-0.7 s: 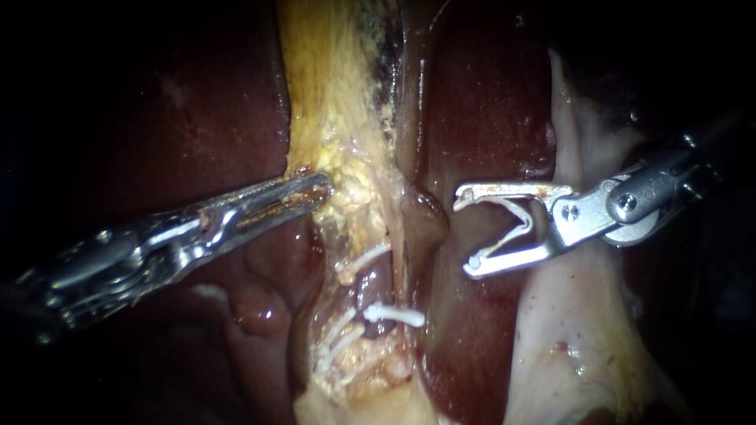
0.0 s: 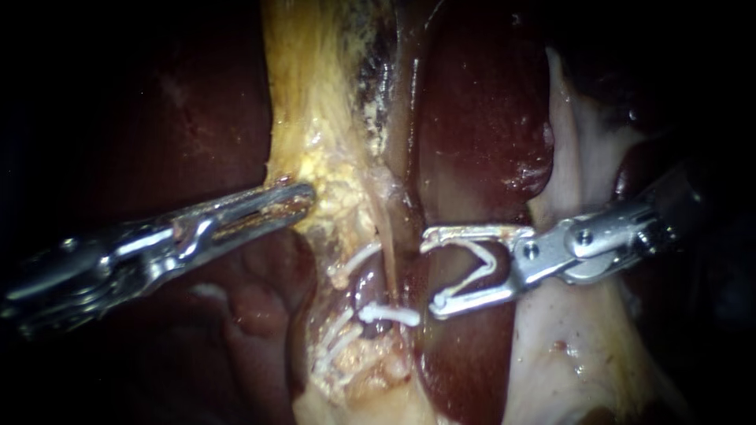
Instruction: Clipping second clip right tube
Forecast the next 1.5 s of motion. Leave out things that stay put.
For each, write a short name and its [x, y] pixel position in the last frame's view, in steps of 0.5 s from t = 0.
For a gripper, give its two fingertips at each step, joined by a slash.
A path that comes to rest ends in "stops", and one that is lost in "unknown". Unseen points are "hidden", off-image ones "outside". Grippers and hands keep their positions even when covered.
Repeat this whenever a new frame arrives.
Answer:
white clip: [462, 266] [423, 284] [396, 293] [382, 300]
white clip: [389, 314] [376, 313] [361, 307] [362, 309]
yellowish gallbladder: [335, 125] [323, 130] stops
left gripper: [311, 189]/[312, 205] [293, 201]/[294, 218] stops
right gripper: [423, 234]/[432, 313] [389, 259]/[395, 325] [366, 267]/[365, 333] [349, 277]/[351, 335]

